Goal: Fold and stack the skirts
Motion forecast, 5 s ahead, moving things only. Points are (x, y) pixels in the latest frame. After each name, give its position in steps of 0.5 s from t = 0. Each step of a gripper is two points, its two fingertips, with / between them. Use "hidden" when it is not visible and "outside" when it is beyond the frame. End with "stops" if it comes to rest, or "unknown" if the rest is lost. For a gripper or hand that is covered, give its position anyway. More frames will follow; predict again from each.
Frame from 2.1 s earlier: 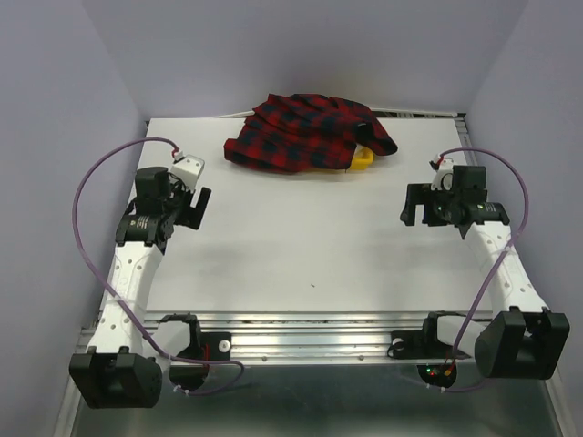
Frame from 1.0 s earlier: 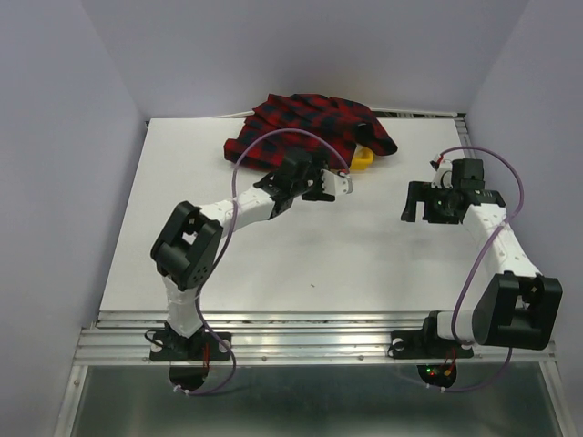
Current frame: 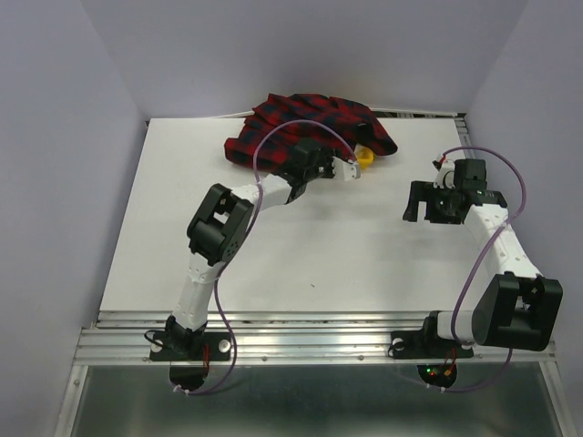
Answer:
red plaid skirt: (307, 133) (313, 125) (321, 109) (305, 128) (280, 191) (280, 201) (278, 195) (267, 192) (237, 174) (240, 170) (285, 220)
robot's left gripper: (330, 152)/(331, 159) (330, 135)/(330, 135) (310, 25)/(310, 25) (290, 21)/(290, 21) (278, 132)/(278, 132) (284, 126)/(284, 126) (278, 120)/(278, 120) (257, 120)/(257, 120) (191, 113)/(191, 113) (180, 164)/(180, 164) (277, 268)/(277, 268)
robot's right gripper: (404, 217)/(433, 218) (404, 217)/(433, 218) (404, 216)/(432, 218) (390, 208)/(412, 208) (384, 205)/(402, 200) (363, 240)/(379, 221) (326, 268)/(335, 241) (311, 239)/(312, 237) (335, 159)/(336, 158) (332, 110)/(332, 109) (393, 213)/(393, 213)

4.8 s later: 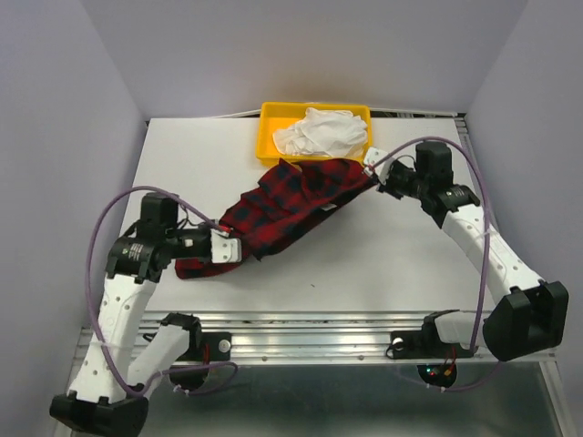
red plaid skirt: (278, 212) (301, 236) (280, 184) (223, 139) (263, 204) (291, 252) (298, 259) (299, 259) (316, 263) (313, 276) (305, 285)
robot's left gripper: (242, 240)/(242, 240) (308, 299)/(308, 299) (227, 162)/(227, 162) (130, 108)/(130, 108) (237, 230)/(237, 230) (262, 242)/(256, 277) (262, 214)/(267, 231) (264, 244)/(264, 249) (283, 278)/(283, 279) (321, 297)/(319, 301) (272, 178)/(273, 191)
robot's right gripper: (379, 176)/(379, 176) (406, 234)/(406, 234) (370, 105)/(370, 105) (285, 65)/(285, 64) (354, 185)/(354, 185) (388, 230)/(388, 198) (404, 195)/(413, 170) (374, 221)/(380, 214) (370, 219)/(376, 214) (343, 210)/(347, 203) (314, 233)/(318, 221)

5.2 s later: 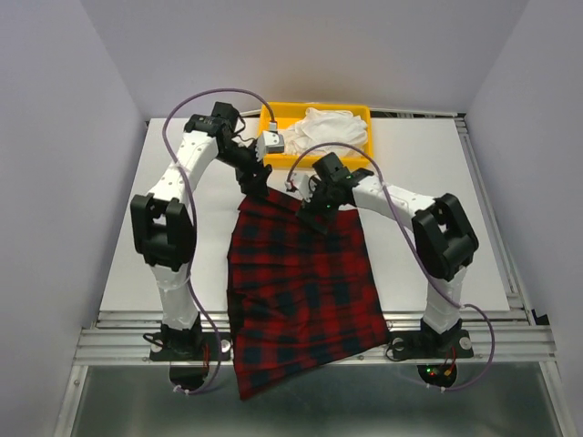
red plaid skirt: (302, 288) (302, 285) (302, 289) (302, 289) (301, 270) (304, 230) (313, 220) (315, 239) (316, 240) (317, 243) (314, 238)
robot's left gripper: (267, 177)/(269, 196) (273, 166)/(274, 185) (270, 187)/(270, 203) (269, 197)/(269, 203) (267, 190)/(267, 190) (258, 127)/(258, 127) (278, 212)/(278, 212) (296, 287)/(296, 299) (292, 244)/(295, 269) (284, 262)/(288, 275) (267, 219)/(276, 230)
robot's right gripper: (312, 231)/(322, 207) (340, 200)/(349, 181) (345, 221)/(350, 204) (353, 227)/(358, 208) (355, 214)/(355, 213) (361, 148)/(361, 148) (374, 190)/(375, 189) (380, 238)/(386, 214) (393, 223)/(404, 200) (375, 227)/(380, 219) (355, 282)/(357, 273)

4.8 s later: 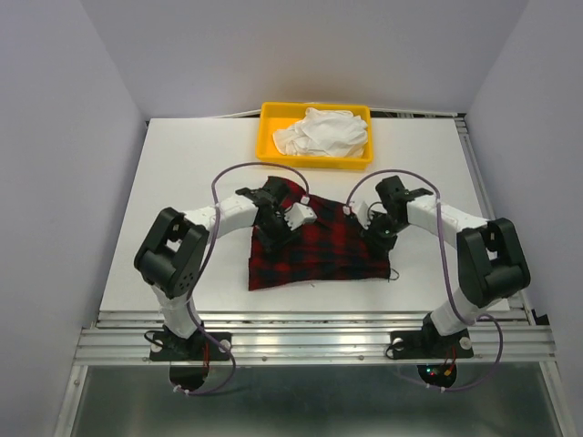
red plaid skirt: (315, 240) (313, 235) (310, 232) (308, 231) (308, 231) (308, 231) (306, 232) (305, 233) (297, 235) (295, 238) (292, 238)
robot's left gripper: (275, 244)/(280, 254) (259, 193)/(268, 205) (311, 243)/(307, 268) (340, 273)/(329, 294) (348, 280)/(339, 296) (341, 291)/(341, 292) (334, 298)/(333, 299) (331, 300)/(330, 301) (302, 304)/(301, 305) (294, 283)/(278, 311) (287, 284)/(274, 313)
robot's right gripper: (371, 258)/(374, 251) (341, 256)/(346, 244) (384, 260)/(400, 239) (380, 273)/(392, 252) (376, 262)/(387, 244) (375, 260)/(383, 247) (378, 258)/(384, 249) (385, 242)/(399, 222) (338, 243)/(344, 229) (325, 276)/(331, 270) (319, 273)/(325, 270)

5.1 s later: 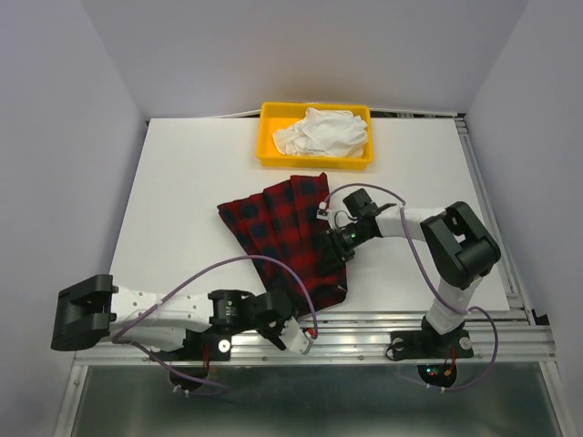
red plaid skirt: (291, 238) (292, 238) (295, 247) (305, 276) (310, 267) (308, 258) (307, 253) (306, 255) (297, 247) (295, 240) (295, 230)
robot's left gripper: (293, 289)/(280, 316) (299, 300)/(294, 314) (293, 299)/(293, 301) (287, 324)/(286, 326) (296, 284)/(296, 286) (296, 235)/(297, 237) (301, 219)/(302, 221) (295, 227)/(296, 229) (285, 220)/(286, 222) (283, 219)/(284, 220) (279, 211)/(281, 212)
robot's right gripper: (319, 273)/(325, 270) (319, 273)/(324, 270) (320, 250)/(331, 243) (299, 202)/(312, 192) (290, 240)/(296, 234) (290, 243)/(294, 236) (290, 244)/(294, 238) (288, 229)/(299, 220) (303, 226)/(304, 226) (312, 211)/(320, 208) (322, 187)/(328, 184)

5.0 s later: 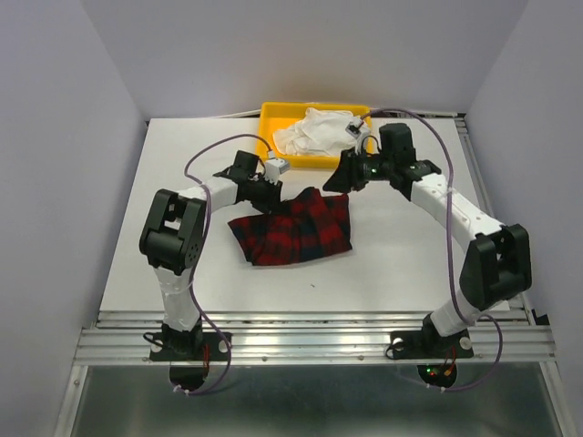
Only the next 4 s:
red plaid skirt: (295, 230) (292, 228) (309, 219) (366, 212) (421, 187) (426, 148) (425, 146) stops
robot's left gripper: (279, 211)/(281, 212) (269, 205)/(278, 210) (246, 175)/(269, 186) (239, 179)/(264, 190) (238, 177)/(263, 187) (237, 179)/(263, 189) (233, 169)/(259, 179) (232, 151)/(258, 161) (222, 189)/(248, 202)
robot's right gripper: (322, 187)/(328, 185) (302, 227)/(309, 228) (315, 216)/(334, 219) (369, 212)/(397, 212) (428, 186)/(457, 192) (430, 149)/(457, 157) (418, 144)/(445, 150) (414, 148)/(443, 145) (399, 228)/(426, 222)

